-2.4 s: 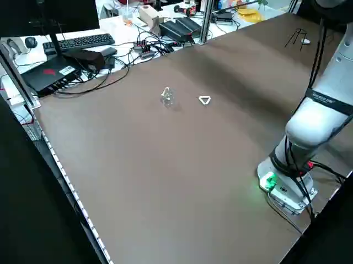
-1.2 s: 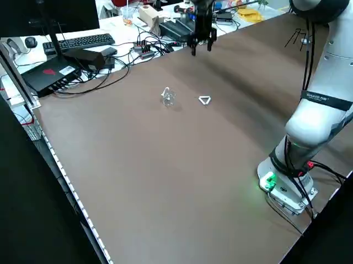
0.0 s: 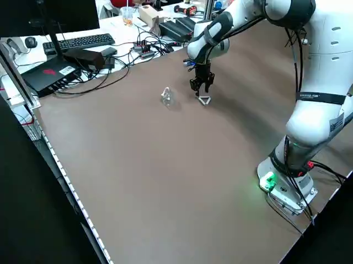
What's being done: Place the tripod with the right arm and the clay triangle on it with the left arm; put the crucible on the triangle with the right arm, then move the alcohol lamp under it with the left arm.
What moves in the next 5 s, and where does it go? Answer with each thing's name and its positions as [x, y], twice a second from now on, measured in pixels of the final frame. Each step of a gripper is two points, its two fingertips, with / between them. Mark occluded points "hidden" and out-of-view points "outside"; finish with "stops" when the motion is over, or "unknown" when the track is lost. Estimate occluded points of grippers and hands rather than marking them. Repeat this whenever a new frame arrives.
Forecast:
black wire tripod: [297, 38] [296, 38] [296, 38] [292, 36] [284, 36] [272, 39] [262, 45] [256, 53] [250, 61] stops
white clay triangle: [205, 100] [205, 100] [205, 100] [205, 100] [205, 101] [206, 101] [206, 94] [207, 83] [207, 71] [220, 58] [235, 48]
left gripper: [197, 96]/[207, 92] [199, 98]/[206, 94] [200, 100]/[205, 97] [200, 100]/[205, 97] [200, 101]/[205, 98] [202, 102]/[205, 100] [203, 96]/[206, 94] [203, 85]/[207, 83] [204, 73]/[207, 71] [217, 59]/[220, 58] [231, 50]/[234, 48]
right gripper: [300, 31]/[306, 34] [301, 31]/[305, 33] [301, 31]/[303, 32] [297, 29]/[299, 30] [290, 28]/[292, 29] [278, 31]/[280, 32] [269, 37]/[271, 38] [263, 45]/[265, 46] [257, 53]/[259, 54] [255, 45]/[262, 47] [260, 36]/[269, 37]

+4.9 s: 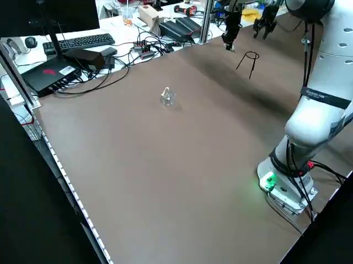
white clay triangle: [231, 48] [245, 49] [258, 51] [257, 52] [255, 53] [254, 53] stops
left gripper: [228, 50]/[231, 48] [242, 51]/[244, 50] [255, 53]/[258, 51] [254, 54]/[256, 52] [253, 55]/[255, 53] [252, 55]/[255, 53] [252, 55]/[254, 53] [240, 55]/[245, 52] [221, 54]/[230, 51] [202, 54]/[214, 49] [184, 64]/[199, 60]
right gripper: [255, 37]/[264, 39] [273, 30]/[282, 32] [291, 23]/[300, 25] [298, 31]/[306, 33] [302, 36]/[310, 38] [302, 38]/[309, 40] [303, 39]/[309, 41] [299, 36]/[305, 38] [292, 30]/[299, 33] [286, 25]/[293, 27] [274, 30]/[281, 33]

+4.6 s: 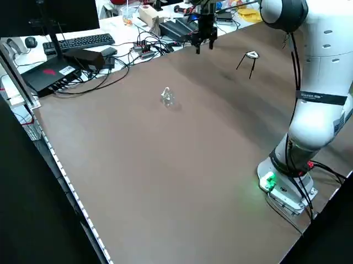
white crucible: hidden hidden [259, 43] [258, 45] [256, 47] [254, 49] [254, 51] hidden hidden hidden hidden
left gripper: [198, 54]/[211, 49] [181, 66]/[196, 63] [163, 79]/[180, 77] [157, 82]/[174, 81] [152, 85]/[170, 83] [147, 86]/[165, 86] [139, 86]/[158, 87] [139, 82]/[156, 85] [141, 80]/[157, 85] [151, 86]/[164, 92] [161, 91]/[172, 100]
right gripper: [285, 24]/[292, 26] [271, 32]/[279, 34] [257, 41]/[265, 43] [254, 43]/[262, 46] [252, 45]/[260, 47] [250, 47]/[259, 49] [250, 48]/[260, 51] [254, 41]/[264, 43] [258, 34]/[268, 37] outside outside

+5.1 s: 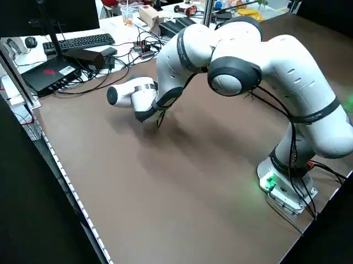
left gripper: [163, 93]/[174, 102] [172, 88]/[182, 96] [182, 82]/[191, 89] [191, 77]/[200, 83] [207, 74]/[216, 80] [223, 71]/[232, 76] [233, 69]/[243, 75] [235, 70]/[244, 76] [234, 70]/[244, 76] [231, 69]/[240, 75] [227, 67]/[237, 73]

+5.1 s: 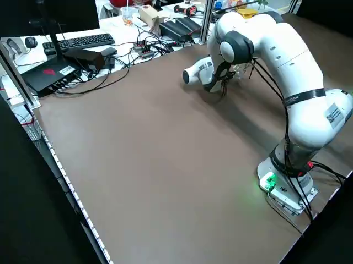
glass alcohol lamp: [239, 71] [243, 70] [246, 68] stops
left gripper: [226, 67]/[236, 73] [233, 67]/[242, 73] [239, 67]/[247, 73] [238, 66]/[247, 72] [236, 65]/[247, 71] [221, 55]/[232, 62] [210, 45]/[222, 50] [206, 36]/[220, 38] [205, 30]/[220, 30] [204, 23]/[220, 21] [203, 19]/[219, 16]

